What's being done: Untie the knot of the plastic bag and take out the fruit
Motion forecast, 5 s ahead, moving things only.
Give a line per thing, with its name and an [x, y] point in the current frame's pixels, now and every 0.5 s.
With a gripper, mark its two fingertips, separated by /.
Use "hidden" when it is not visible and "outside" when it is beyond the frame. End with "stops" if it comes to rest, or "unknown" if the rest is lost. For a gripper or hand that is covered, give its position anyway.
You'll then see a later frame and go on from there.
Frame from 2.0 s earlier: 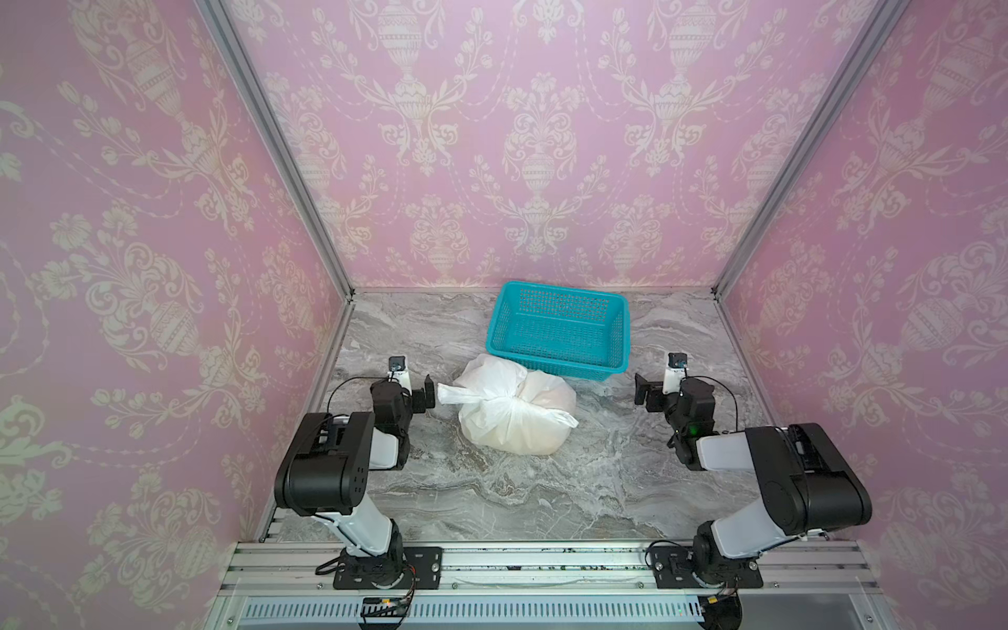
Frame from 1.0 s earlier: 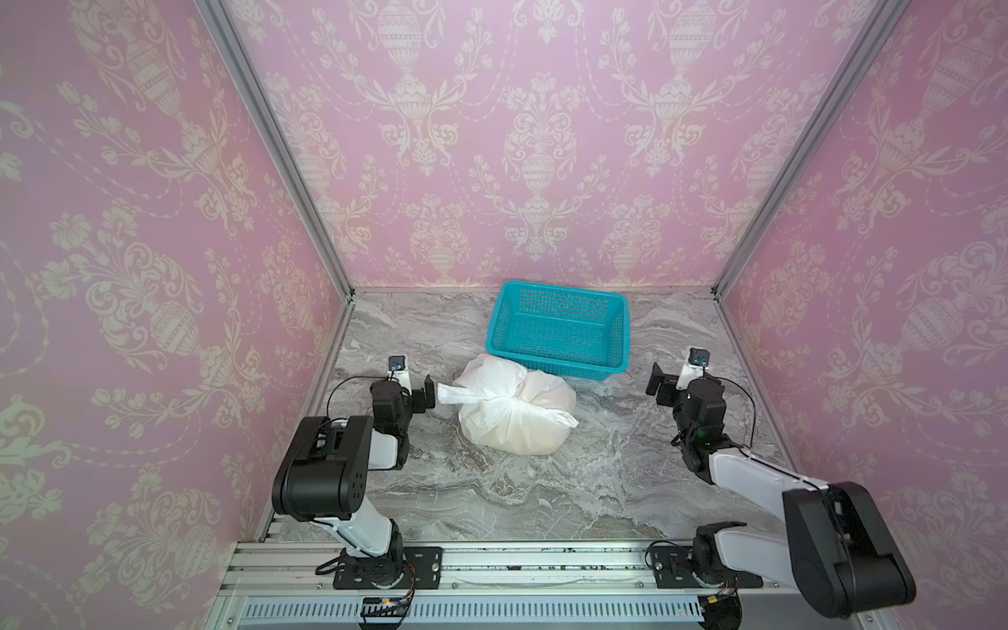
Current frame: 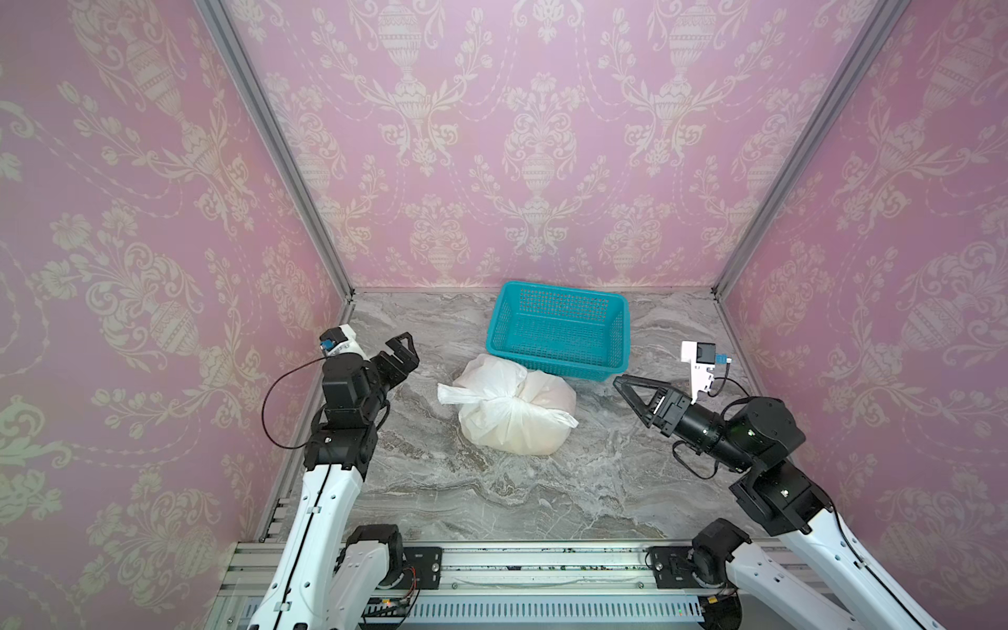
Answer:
white plastic bag: [513, 405] [513, 405] [513, 405] [513, 405] [513, 405] [513, 405] [513, 405] [513, 405] [512, 404] [504, 403] [493, 402]
robot's left gripper: [378, 359]/[409, 336] [358, 380]/[387, 348] [374, 378]/[401, 352] [415, 363]/[445, 348] [447, 359]/[476, 350] [459, 366]/[486, 357] [473, 374]/[501, 367] [484, 384]/[515, 378] [502, 385]/[503, 385] [481, 371]/[482, 371] [477, 370]/[478, 370]
robot's right gripper: [613, 380]/[619, 378] [570, 363]/[587, 364] [567, 366]/[594, 359] [540, 411]/[569, 398] [511, 426]/[538, 410] [501, 415]/[519, 406] [521, 407]/[522, 406] [514, 408]/[514, 408] [517, 409]/[517, 409] [522, 406]/[525, 404] [492, 419]/[517, 404]

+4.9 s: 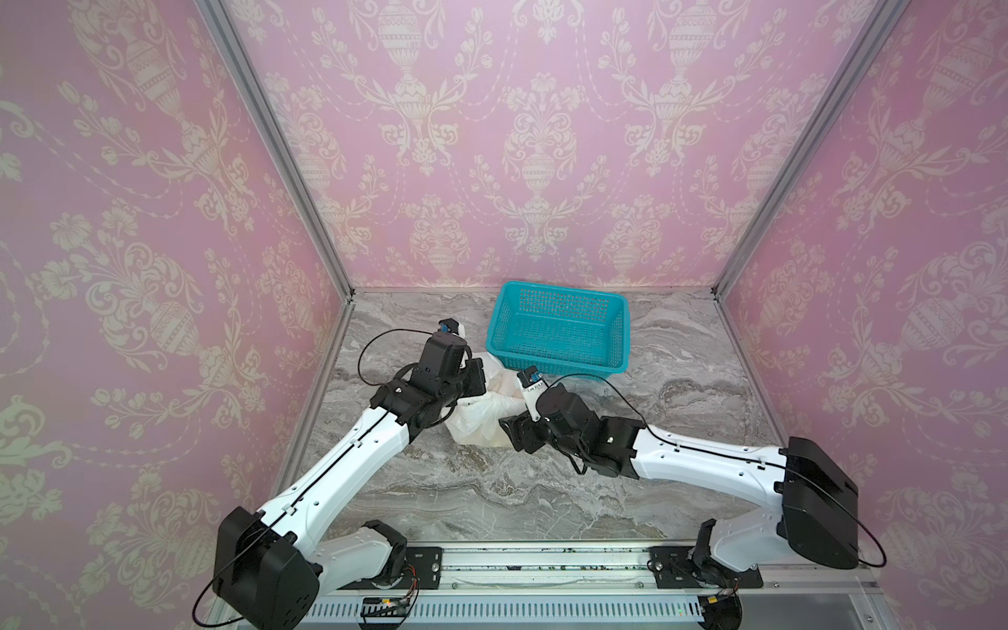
robot's left gripper: [477, 370]/[478, 370] [474, 370]/[475, 370] [457, 370]/[458, 370] [438, 371]/[439, 371] [430, 375]/[431, 375] [433, 373]/[434, 372] [433, 373]/[434, 372] [433, 373]/[434, 372] [433, 373]/[434, 372] [420, 378]/[445, 366] [416, 370]/[457, 362]
robot's right gripper: [500, 421]/[525, 406] [507, 408]/[507, 408] [539, 402]/[540, 402] [564, 400]/[565, 400] [584, 402]/[584, 402] [576, 396]/[602, 396] [547, 388]/[580, 379] [544, 408]/[575, 389] [526, 385]/[558, 372] [546, 367]/[549, 366] [551, 367]/[552, 367]

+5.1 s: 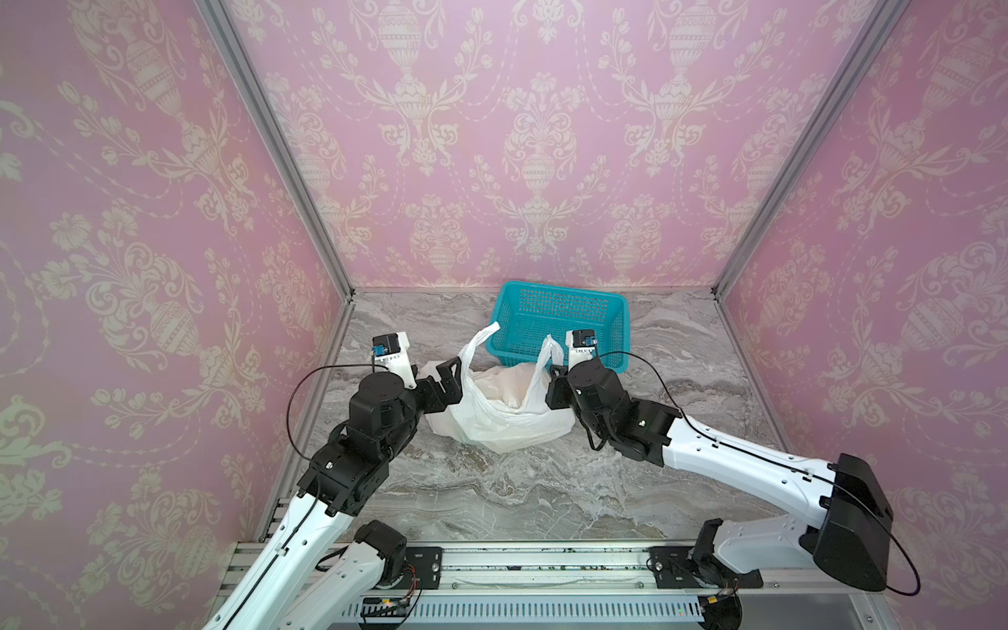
white plastic bag: [499, 400] [504, 402] [505, 397] [501, 390] [480, 375] [480, 379] [490, 407] [490, 409] [489, 411] stops
robot's left gripper: [418, 368]/[460, 361] [440, 344]/[489, 343] [463, 337]/[464, 337] [434, 314]/[435, 314] [415, 289]/[417, 289] [420, 321]/[421, 321] [409, 321]/[453, 313] [384, 276]/[442, 275] [412, 279]/[463, 287] [442, 312]/[483, 333] [469, 342]/[497, 374]
robot's right gripper: [551, 367]/[552, 367] [564, 371]/[564, 371] [572, 369]/[572, 369] [597, 352]/[597, 352] [580, 315]/[580, 315] [565, 306]/[566, 306] [579, 325]/[602, 338] [616, 347]/[648, 365] [578, 380]/[611, 385] [553, 386]/[587, 387] [564, 365]/[598, 371]

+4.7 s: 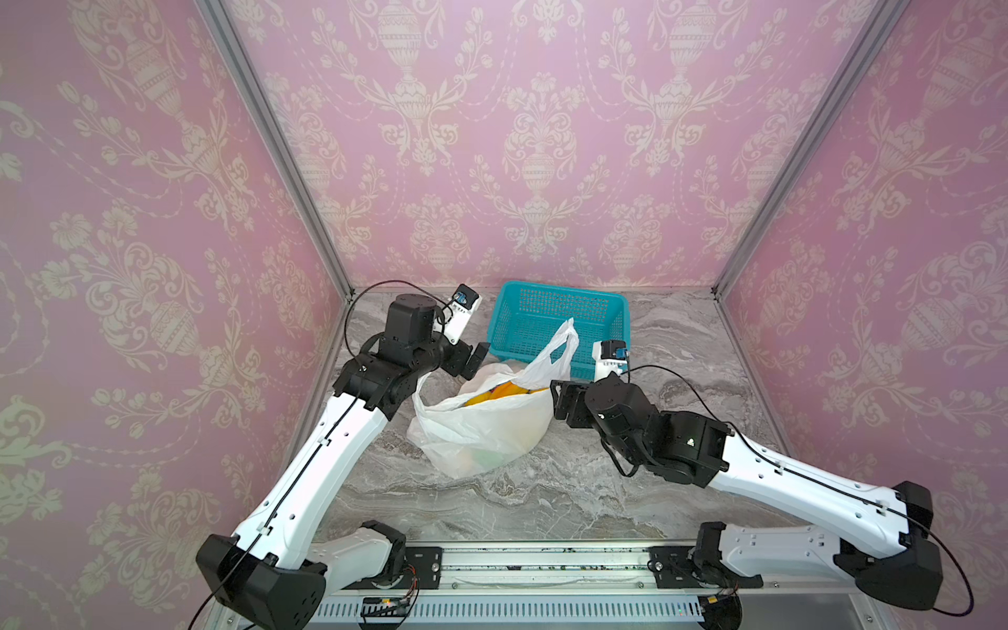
white plastic bag: [485, 417] [485, 417] [485, 417] [485, 417] [487, 414] [487, 414] [487, 414] [487, 414] [486, 412] [482, 405] [450, 372]
orange-yellow mango: [499, 395] [501, 396] [502, 397] [501, 397] [502, 395] [501, 396] [501, 397] [501, 397] [503, 396] [506, 395] [468, 387]
red fruit: [495, 387] hidden hidden hidden [498, 381] [498, 381] [498, 381] [498, 381] [499, 380] [498, 380] [458, 354]
long yellow fruit: [477, 402] hidden hidden hidden [479, 402] [479, 402] [479, 402] [479, 402] [479, 402] [479, 402] [465, 376]
robot's left gripper: [449, 319]/[487, 346] [474, 355]/[498, 389] [483, 362]/[500, 398] [484, 374]/[491, 390] [483, 365]/[484, 367] [480, 360]/[481, 361] [480, 360]/[481, 361] [480, 360]/[481, 361] [475, 352]/[476, 353] [459, 328]/[460, 329] [435, 268]/[436, 269]
robot's right gripper: [552, 383]/[588, 385] [557, 364]/[587, 367] [559, 360]/[578, 362] [560, 363]/[578, 364] [568, 366]/[599, 364] [540, 424]/[560, 394] [482, 429]/[506, 394] [482, 411]/[499, 385] [498, 412]/[498, 411] [499, 422]/[499, 422] [485, 421]/[486, 419]

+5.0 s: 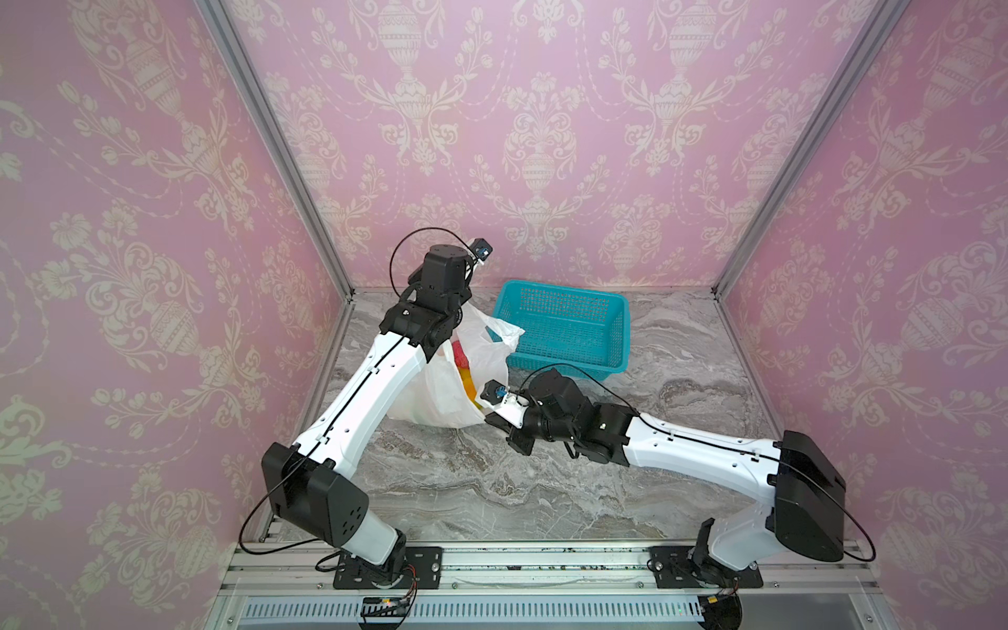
white plastic bag: [450, 372] [445, 381] [441, 390] stops
orange-yellow mango: [468, 387] [459, 394] [454, 398] stops
robot's left gripper: [435, 268]/[436, 269] [424, 278]/[425, 279] [443, 327]/[444, 327] stops
robot's right gripper: [485, 421]/[486, 419] [469, 415]/[478, 399] [480, 403]/[493, 385] [449, 418]/[464, 398] [471, 441]/[488, 422] [455, 417]/[474, 399] [443, 425]/[463, 406] [433, 450]/[448, 431] [443, 487]/[454, 463] [456, 457]/[473, 429] [487, 400]/[518, 387]

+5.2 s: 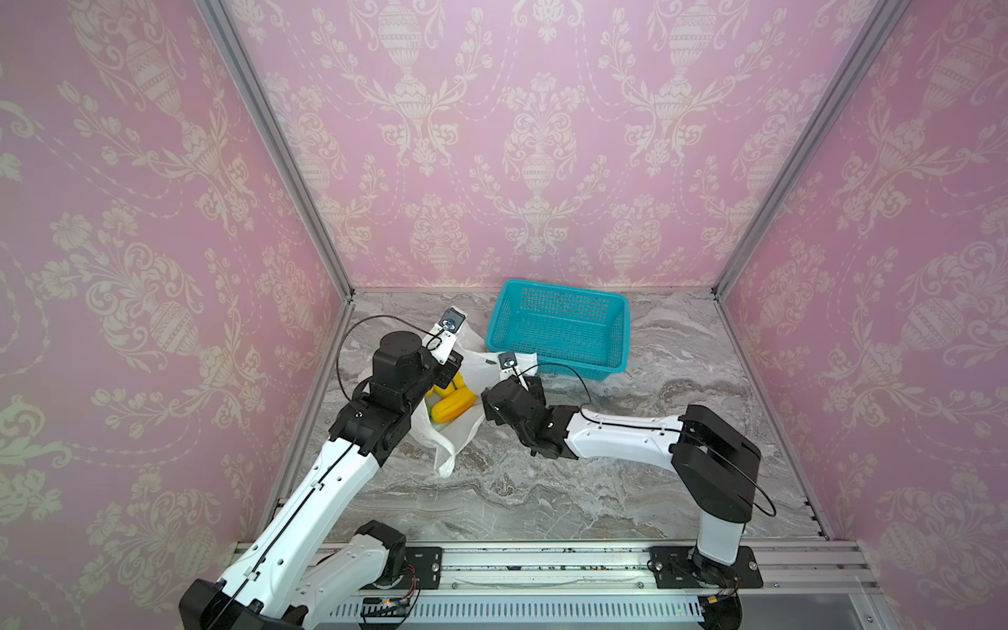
white plastic bag: [449, 392] [466, 394] [474, 395] [473, 401] [470, 417] [473, 426] stops
orange-yellow mango: [454, 405] [469, 400] [480, 402] [482, 414] [487, 450] [493, 458] hidden hidden hidden hidden hidden
red fruit: hidden [455, 350] [457, 351] [461, 359] [473, 384] [477, 389] [479, 388] [479, 388] [479, 389] hidden hidden
long yellow fruit: [455, 380] [466, 370] [473, 372] [476, 382] [486, 413] [492, 421] [494, 423] [495, 424] hidden [476, 425] [477, 424]
green fruit: [428, 413] [441, 413] [450, 416] [453, 420] [461, 434] hidden hidden hidden hidden hidden hidden
robot's left gripper: [449, 333]/[450, 334] [450, 333]/[451, 333] [450, 333]/[451, 333] [455, 335]/[457, 336] [465, 340]/[466, 341] [475, 346]/[476, 347] stops
robot's right gripper: [487, 389]/[521, 379] [543, 382]/[544, 381] [530, 398]/[563, 395] [526, 402]/[541, 394] [492, 418]/[508, 410] [476, 443]/[500, 427] [456, 472]/[478, 454] [460, 457]/[489, 436] [438, 483]/[466, 453] [425, 478]/[453, 448] [434, 466]/[454, 445]

